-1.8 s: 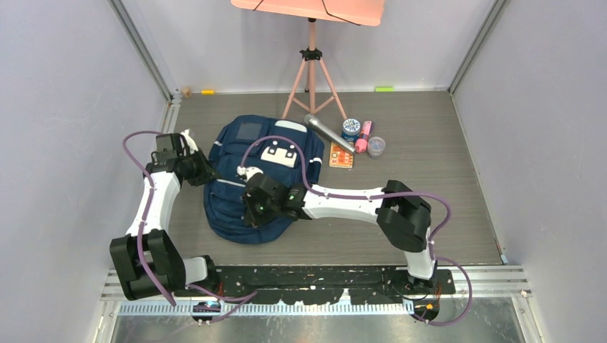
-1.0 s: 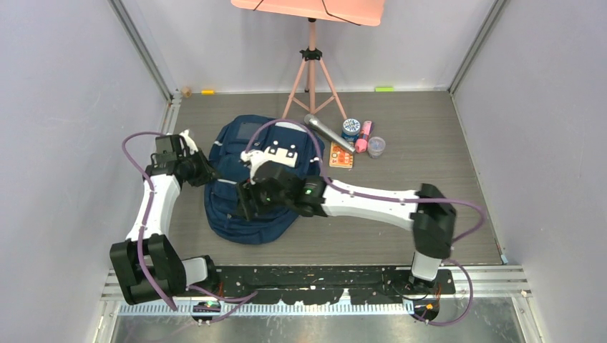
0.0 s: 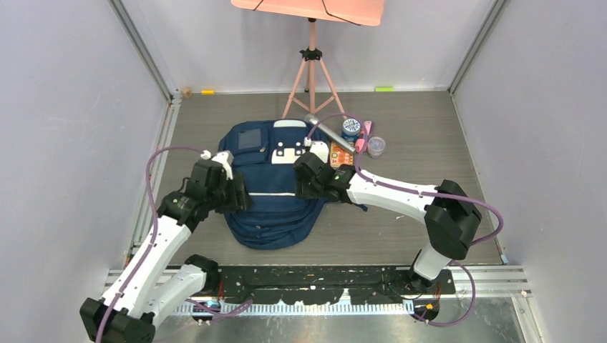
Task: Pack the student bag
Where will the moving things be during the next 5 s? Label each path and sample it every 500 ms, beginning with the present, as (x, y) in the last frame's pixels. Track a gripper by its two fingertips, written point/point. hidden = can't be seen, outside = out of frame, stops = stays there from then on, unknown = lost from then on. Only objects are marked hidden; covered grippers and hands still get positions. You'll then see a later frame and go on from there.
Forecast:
robot's left gripper: (238, 203)/(252, 202) (253, 232)/(266, 231) (258, 234)/(258, 234) (243, 219)/(244, 219) (229, 210)/(230, 210) (225, 203)/(225, 202) (223, 188)/(223, 188) (225, 166)/(225, 166) (220, 140)/(241, 142) (260, 174)/(276, 191) (265, 181)/(280, 200)
robot's right gripper: (297, 191)/(312, 190) (299, 191)/(310, 190) (303, 190)/(305, 190) (305, 184)/(306, 184) (307, 179)/(308, 179) (306, 175)/(307, 176) (304, 174)/(306, 174) (304, 173)/(305, 173) (305, 166)/(306, 166) (303, 160)/(304, 161) (301, 159)/(302, 159)

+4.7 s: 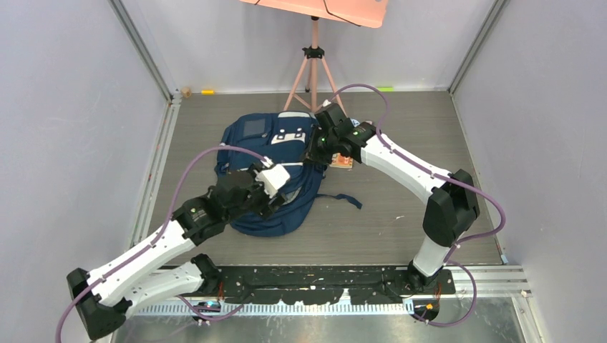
blue jar with patterned lid: (351, 130) (351, 130) hidden hidden (351, 130) (351, 130) (350, 132) (347, 139) (325, 155) hidden hidden
small clear plastic tub: hidden hidden hidden hidden (376, 146) (376, 146) (376, 146) hidden hidden (388, 151) (388, 151)
pink-capped tube: hidden hidden hidden hidden (364, 136) (364, 137) (364, 137) hidden hidden (377, 141) (377, 141)
robot's left gripper: (265, 180)/(280, 199) (259, 175)/(273, 192) (261, 171)/(262, 172) (260, 153)/(262, 154) (263, 161)/(264, 162) stops
robot's right gripper: (302, 160)/(303, 160) (301, 159)/(302, 159) (300, 151)/(308, 153) (349, 124)/(376, 131) (345, 138)/(369, 139) (342, 129)/(363, 129) (342, 131)/(359, 131) (348, 131)/(367, 131) (313, 152)/(334, 144) (277, 178)/(295, 164) (282, 164)/(299, 155)

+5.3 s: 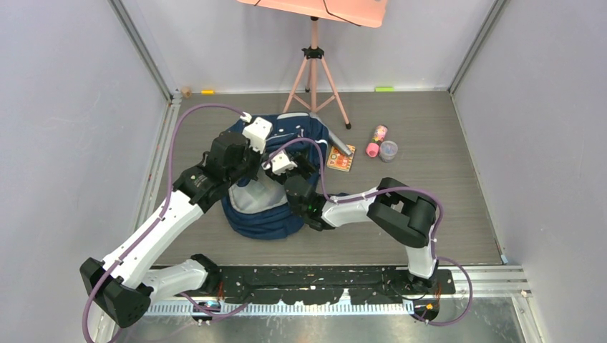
small clear plastic tub: (388, 151) (388, 151) (388, 151) (388, 151) (388, 151) (388, 152) hidden (309, 166) hidden hidden hidden
pink-capped tube: (377, 141) (377, 141) (377, 141) (376, 141) (376, 141) (372, 140) (365, 137) stops
robot's right gripper: (284, 159)/(301, 150) (281, 168)/(306, 154) (300, 169)/(329, 157) (368, 144)/(396, 150) (380, 152)/(403, 160) (381, 150)/(397, 155) (377, 151)/(394, 154) (306, 170)/(323, 162) (291, 171)/(307, 162) (290, 160)/(307, 153) (289, 163)/(314, 153)

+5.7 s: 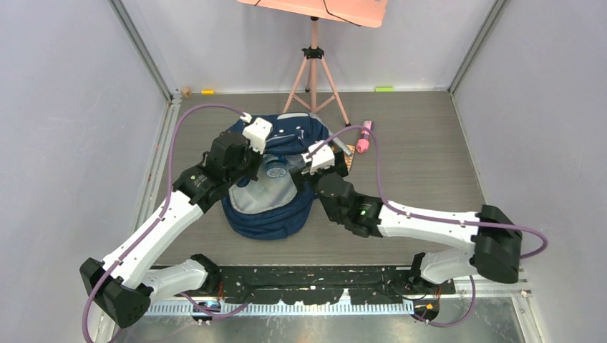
pink-capped tube: (364, 136) (364, 136) (364, 136) (364, 136) (366, 140) (362, 148) (334, 181) (309, 209) (308, 223) (326, 223) (326, 223)
robot's right gripper: (298, 166)/(327, 154) (356, 143)/(387, 143) (365, 146)/(389, 151) (359, 140)/(379, 144) (360, 142)/(372, 144) (365, 151)/(377, 153) (331, 185)/(343, 183) (292, 219)/(303, 217) (311, 214)/(323, 210) (319, 214)/(331, 209) (314, 216)/(335, 208)

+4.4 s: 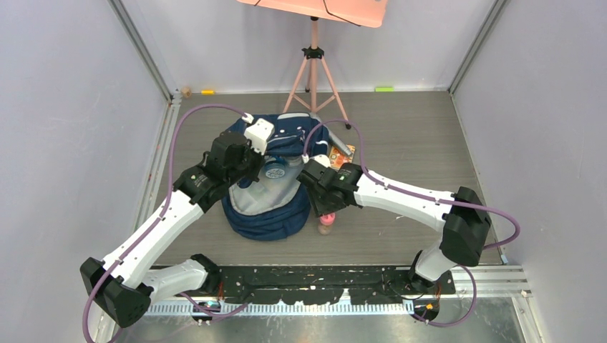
navy blue backpack: (273, 175) (273, 175) (273, 175) (273, 175) (277, 180) (278, 181) (278, 181) (279, 182) (281, 184) stops
pink-capped tube: (326, 223) (326, 223) (326, 223) hidden hidden hidden hidden (274, 193) (282, 204) stops
robot's left gripper: (263, 160)/(264, 161) (263, 160)/(264, 161) (263, 160)/(264, 161) (264, 160)/(266, 161) (274, 162)/(275, 162) (277, 164)/(278, 164) (276, 163)/(277, 164) (279, 164)/(280, 164) (298, 185)/(301, 187) (267, 173)/(291, 187) (219, 178)/(244, 171)
robot's right gripper: (319, 213)/(331, 209) (314, 216)/(336, 207) (318, 223)/(333, 217) (319, 218)/(332, 210) (284, 193)/(297, 183) (268, 195)/(280, 187) (269, 193)/(292, 181) (278, 202)/(305, 187) (328, 181)/(360, 174) (326, 179)/(356, 177) (311, 170)/(340, 171)

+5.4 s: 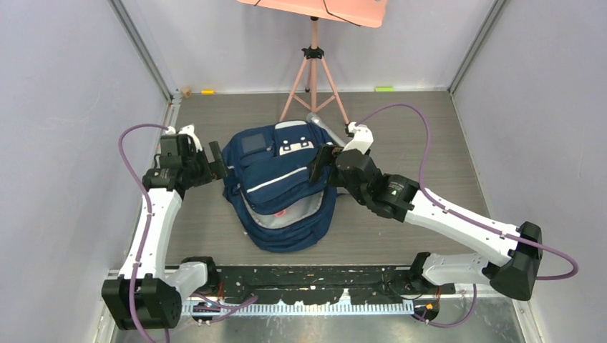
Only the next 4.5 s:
pink-capped tube: (280, 208) (280, 208) (282, 208) (291, 207) (292, 207) stops
robot's left gripper: (203, 179)/(229, 171) (206, 190)/(229, 186) (224, 190)/(243, 189) (236, 193)/(245, 193) (239, 190)/(248, 192) (240, 187)/(251, 190) (249, 191)/(250, 191) (253, 198)/(254, 198) (265, 214)/(267, 214) (286, 222)/(287, 222)
robot's right gripper: (309, 165)/(337, 167) (302, 175)/(326, 177) (316, 174)/(317, 174) (325, 167)/(327, 167) stops

